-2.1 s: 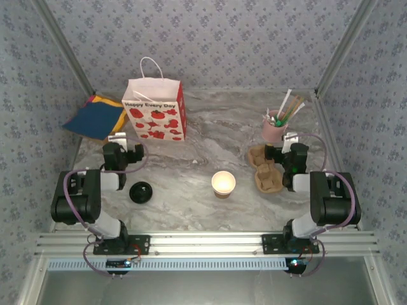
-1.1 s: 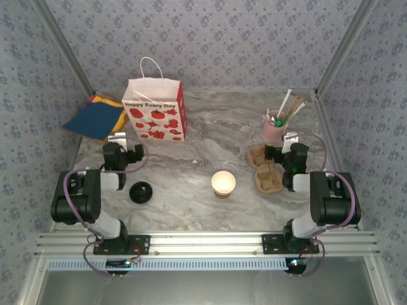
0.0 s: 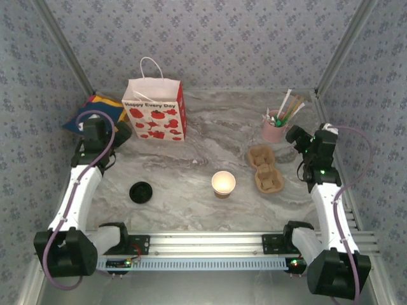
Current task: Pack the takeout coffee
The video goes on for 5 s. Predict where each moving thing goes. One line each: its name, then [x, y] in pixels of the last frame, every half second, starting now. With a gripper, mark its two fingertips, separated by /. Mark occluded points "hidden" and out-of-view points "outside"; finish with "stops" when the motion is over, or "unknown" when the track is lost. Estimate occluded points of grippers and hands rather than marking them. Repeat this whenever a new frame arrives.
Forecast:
brown paper cup: [223, 184] [223, 184] [223, 184] [223, 184] [224, 184] [224, 184] [225, 185] [225, 184] [224, 172] [222, 155] [221, 147]
brown paper cup: [223, 186] [223, 186] [223, 186] [223, 186] [223, 186] [224, 187] [225, 188] [225, 187] [224, 175] [222, 158] [220, 150]
robot's left gripper: [106, 143]/[124, 128] [158, 150]/[181, 145] [165, 160]/[190, 159] [162, 161]/[186, 160] [163, 161]/[187, 161] [163, 161]/[187, 161] [163, 161]/[187, 161] [164, 162]/[187, 161] [164, 162]/[188, 161] [169, 161]/[192, 159] [188, 152]/[200, 143]
robot's right gripper: [295, 130]/[314, 144] [259, 137]/[277, 141] [232, 166]/[240, 165] [230, 179]/[236, 178] [234, 184]/[239, 184] [234, 184]/[238, 183] [235, 184]/[238, 184] [236, 181]/[236, 181] [237, 175]/[237, 175] [236, 152]/[236, 152] [230, 145]/[230, 145]

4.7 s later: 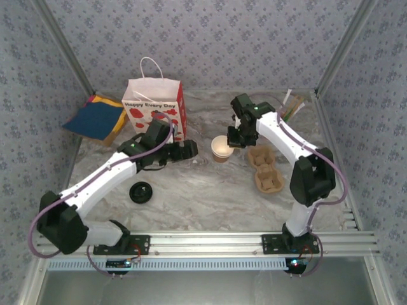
brown paper cup: [222, 148] [220, 147] [218, 146] [217, 146] [217, 145] [217, 142] [218, 146] [213, 173] [203, 182] stops
robot's left gripper: [175, 157]/[195, 151] [196, 151]/[203, 143] [202, 153]/[206, 143] [202, 154]/[205, 144] [199, 154]/[202, 144] [191, 146]/[196, 135] [179, 145]/[189, 131] [157, 146]/[170, 133] [152, 152]/[165, 139] [152, 155]/[165, 142] [144, 165]/[159, 152]
robot's right gripper: [233, 147]/[233, 147] [229, 144]/[229, 144] [229, 145]/[229, 145] [228, 144]/[228, 144] [228, 144]/[228, 144] [228, 140]/[228, 140] [230, 142]/[230, 142] [225, 174]/[225, 174] [215, 180]/[215, 180] [213, 181]/[216, 181] [207, 173]/[219, 172]

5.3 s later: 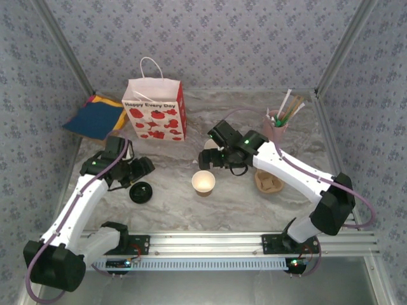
black plastic cup lid: [141, 192] [141, 192] [141, 192] [141, 192] [141, 192] [144, 184] [161, 160] [178, 131] [186, 111] [185, 104] [183, 116]
robot's left gripper: [137, 179]/[151, 169] [144, 191]/[152, 189] [147, 193]/[153, 192] [150, 193]/[154, 192] [151, 192]/[151, 192] [150, 186]/[150, 186] [168, 153]/[168, 153] [180, 120]/[180, 120] [183, 103]/[183, 103] [182, 96]/[182, 96] [182, 95]/[182, 95]
robot's right gripper: [205, 164]/[228, 162] [212, 160]/[236, 160] [215, 160]/[239, 160] [215, 160]/[239, 160] [215, 160]/[239, 160] [215, 160]/[239, 160] [215, 148]/[237, 150] [214, 128]/[227, 136] [205, 105]/[209, 118] [192, 95]/[192, 110] [191, 94]/[188, 109]

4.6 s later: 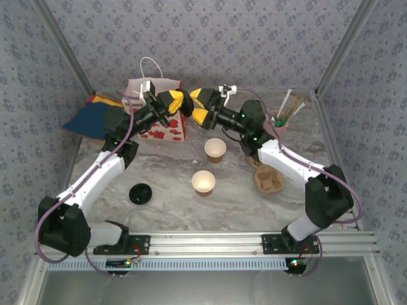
black plastic cup lid: [185, 103] [183, 119] [181, 135] [179, 151] stops
robot's left gripper: [182, 95]/[182, 95] [182, 95]/[182, 95] [176, 111]/[176, 111] [164, 147]/[174, 139] [165, 155]/[185, 151] [168, 153]/[186, 151] [168, 154]/[186, 152] [169, 154]/[186, 152] [170, 154]/[186, 152] stops
robot's right gripper: [191, 95]/[190, 110] [191, 94]/[188, 109] [203, 99]/[204, 114] [212, 113]/[221, 126] [228, 128]/[242, 138] [236, 133]/[252, 143] stops

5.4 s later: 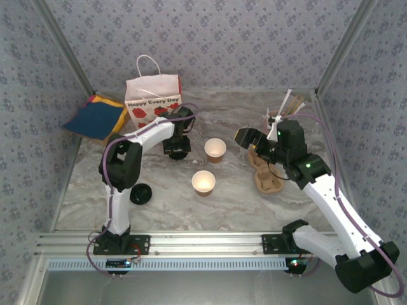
black plastic cup lid: [177, 151] [176, 150] [183, 158] [195, 174] [202, 180] [203, 181] [202, 181] stops
robot's left gripper: [171, 153]/[184, 152] [169, 155]/[182, 153] [169, 156]/[181, 153] [184, 174]/[197, 176] [194, 181]/[207, 184] [194, 180]/[207, 184] [195, 180]/[207, 185] [196, 180]/[209, 184] [191, 172]/[209, 178] [189, 173]/[209, 178] [190, 176]/[209, 181]
robot's right gripper: [237, 136]/[253, 146] [234, 137]/[251, 147] [227, 141]/[244, 150] [230, 145]/[247, 153] [238, 159]/[256, 166] [238, 163]/[257, 170] stops

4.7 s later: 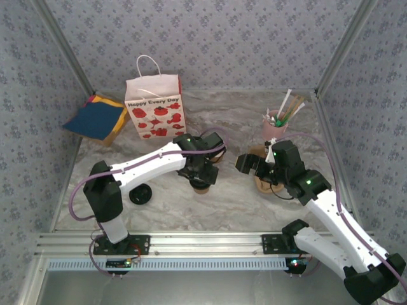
robot's left gripper: [190, 174]/[209, 179] [191, 177]/[208, 182] [190, 177]/[208, 182] [185, 168]/[204, 170] [177, 179]/[192, 175] [182, 177]/[195, 174] [183, 178]/[194, 175] stops
robot's right gripper: [238, 163]/[256, 170] [238, 163]/[256, 170] [237, 162]/[255, 169] [227, 165]/[243, 170] [211, 171]/[221, 173] [206, 174]/[216, 175] [205, 174]/[213, 175] [205, 174]/[213, 175] [205, 175]/[214, 175] [204, 178]/[214, 178] [206, 181]/[214, 181]

